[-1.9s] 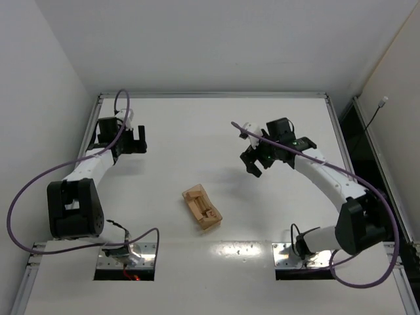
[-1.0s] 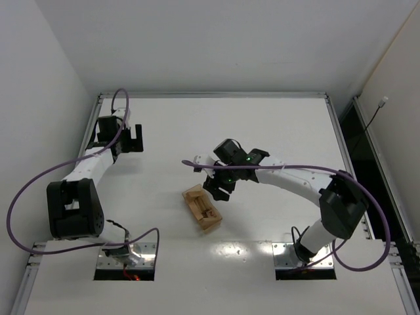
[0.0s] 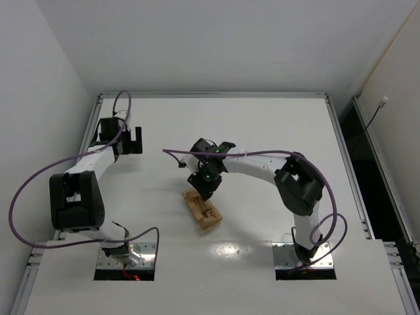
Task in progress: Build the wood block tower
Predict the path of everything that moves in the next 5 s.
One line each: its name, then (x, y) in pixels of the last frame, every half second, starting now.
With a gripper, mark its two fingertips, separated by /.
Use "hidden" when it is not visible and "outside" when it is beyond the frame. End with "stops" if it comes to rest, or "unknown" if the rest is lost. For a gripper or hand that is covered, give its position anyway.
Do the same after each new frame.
translucent amber plastic box: (202, 207) (208, 204) (221, 159) (220, 154) (219, 160) (217, 158) (216, 159) (216, 153) (221, 141) (242, 119) (261, 121)
long wood block: (196, 195) (197, 195) hidden (210, 144) (209, 155) (207, 156) hidden hidden hidden (198, 171) (198, 171)
long wood block: (203, 205) (209, 202) hidden (222, 147) (222, 155) (221, 154) (222, 161) (223, 167) (223, 173) stops
long wood block: (209, 222) (221, 214) (231, 171) (233, 158) (234, 160) (232, 160) (228, 170) hidden hidden (235, 182) (235, 182)
long wood block: (196, 210) (207, 211) hidden (222, 154) (221, 179) (220, 184) (219, 187) stops
thick wood block: (199, 206) (207, 204) hidden (217, 149) (217, 158) (216, 156) hidden hidden hidden (207, 181) (207, 181)
small wood cube: (210, 213) (218, 209) hidden (228, 147) (229, 155) (226, 156) (226, 165) hidden hidden hidden hidden
small wood cube: (205, 215) (214, 211) hidden (229, 152) (229, 159) (227, 160) (226, 180) hidden hidden (226, 184) (226, 184)
robot's left gripper: (119, 147)/(140, 147) (118, 147)/(139, 147) (115, 143)/(137, 140) (108, 143)/(129, 139) (107, 145)/(128, 140) (107, 144)/(128, 139) (109, 144)/(130, 139) (109, 144)/(130, 139) (110, 144)/(131, 139) (112, 141)/(135, 140) (108, 145)/(133, 146)
robot's right gripper: (204, 200)/(207, 195) (209, 195)/(209, 195) (224, 146)/(224, 146) (213, 138)/(213, 138) (214, 155)/(214, 155) (211, 155)/(211, 155) (209, 157)/(209, 157) (204, 152)/(204, 152) (211, 138)/(211, 138) (239, 109)/(239, 109) (263, 116)/(263, 116)

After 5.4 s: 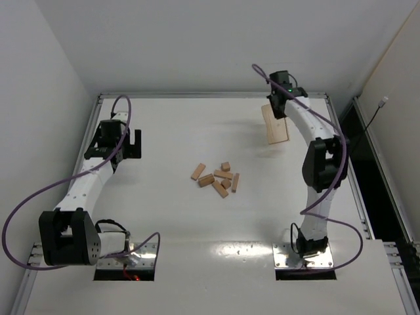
translucent amber plastic box: (275, 123) (305, 127) (307, 130) stops
long wood block: (198, 171) (198, 171) (198, 171) (198, 171) (198, 171) (198, 171) (198, 171) (199, 170) (201, 164) (202, 155) (202, 152)
robot's left gripper: (114, 149)/(137, 150) (119, 153)/(142, 155) (120, 154)/(143, 156) (121, 154)/(143, 155) (145, 161)/(165, 168) (181, 161)/(195, 170) (190, 166)/(201, 173) (196, 169)/(204, 175) (203, 165)/(206, 167) (202, 153)/(205, 153) (200, 152)/(213, 154)
robot's right gripper: (284, 115)/(284, 115) (314, 121)/(314, 121) (313, 124)/(322, 123) (309, 110)/(325, 107) (248, 153)/(255, 138) (256, 152)/(265, 138) (265, 149)/(276, 134) (265, 149)/(276, 134) (264, 149)/(276, 136) (264, 148)/(276, 138) (262, 141)/(279, 128)

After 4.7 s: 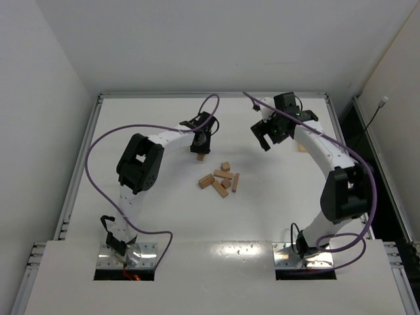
long wood block: (223, 175) (223, 175) (223, 175) (223, 175) (223, 175) (223, 175) (223, 175) (223, 175) (223, 175) (223, 175) (221, 162)
robot's left gripper: (202, 153)/(205, 153) (192, 153)/(212, 156) (150, 121)/(173, 119) (139, 130)/(162, 128) (140, 133)/(162, 130) (142, 134)/(164, 131) (143, 134)/(164, 132) stops
robot's right gripper: (262, 146)/(278, 134) (263, 134)/(281, 121) (236, 158)/(241, 144) (225, 174)/(226, 172) (221, 173)/(221, 173) (230, 167)/(230, 166) (220, 168)/(221, 163) (223, 172)/(224, 167) (224, 177)/(225, 170) (225, 177)/(226, 172) (221, 167)/(222, 164)

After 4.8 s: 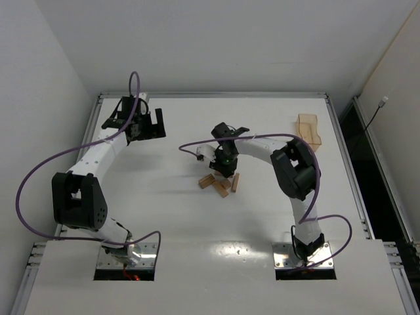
long wood block: (223, 175) (216, 138) (216, 139) (212, 146) (207, 146) (203, 145) stops
robot's right gripper: (226, 176)/(226, 173) (216, 142)/(219, 140) (213, 140)/(216, 140) (210, 149)/(213, 149) (199, 151)/(202, 151) (199, 148)/(203, 148) (201, 150)/(204, 150) stops

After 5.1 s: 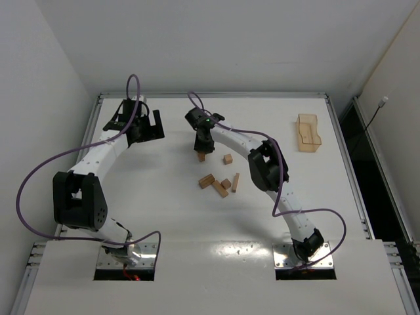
robot's right gripper: (201, 152)/(204, 152) (199, 151)/(203, 152) (199, 151)/(203, 151) (195, 148)/(199, 148) (196, 150)/(199, 150) (197, 152)/(201, 152) (199, 155)/(202, 154) (196, 154)/(207, 151) (192, 156)/(206, 152) (198, 152)/(206, 149) (201, 148)/(216, 146)

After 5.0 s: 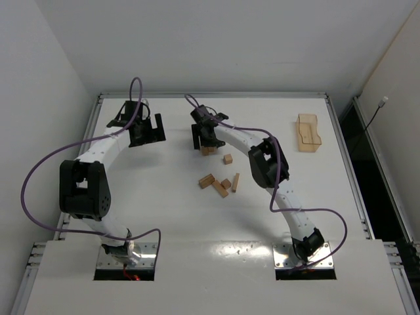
long wood block: (235, 182) (235, 182) (235, 182) (235, 182) (235, 182) (239, 183) (243, 169) (240, 156) (241, 156) (241, 156) hidden
robot's right gripper: (201, 148)/(216, 146) (200, 138)/(220, 132) (251, 160)/(252, 159) (236, 174)/(241, 173) (233, 179)/(240, 178) (236, 183)/(240, 182) (240, 172)/(241, 172) (238, 149)/(239, 149) (238, 148)/(249, 152) (250, 146)/(259, 145) (225, 182)/(228, 177)

